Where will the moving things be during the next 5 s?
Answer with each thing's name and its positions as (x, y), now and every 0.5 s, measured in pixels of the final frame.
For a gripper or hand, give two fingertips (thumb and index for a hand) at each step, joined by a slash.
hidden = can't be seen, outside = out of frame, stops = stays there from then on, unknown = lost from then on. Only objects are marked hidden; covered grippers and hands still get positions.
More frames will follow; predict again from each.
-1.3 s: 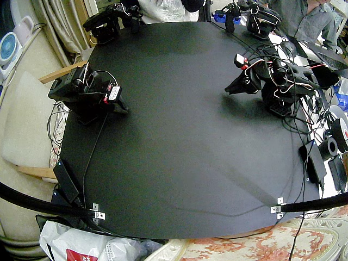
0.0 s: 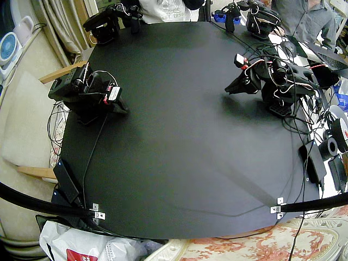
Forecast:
left gripper: (127, 114)/(129, 110) (122, 108)/(125, 103) (117, 103)/(120, 96) (140, 95)/(143, 88) (190, 67)/(191, 63) (197, 24)/(199, 21) outside outside (182, 40)/(183, 33) (182, 70)/(184, 62) (125, 80)/(130, 71)
hand on the left: outside outside outside (139, 1)/(142, 2) outside outside outside outside outside outside (131, 0)/(134, 1)
hand on the right: outside outside outside outside (216, 7)/(212, 9) (220, 10)/(215, 13) (214, 8)/(210, 11) (224, 3)/(219, 5) (262, 12)/(262, 15) outside outside

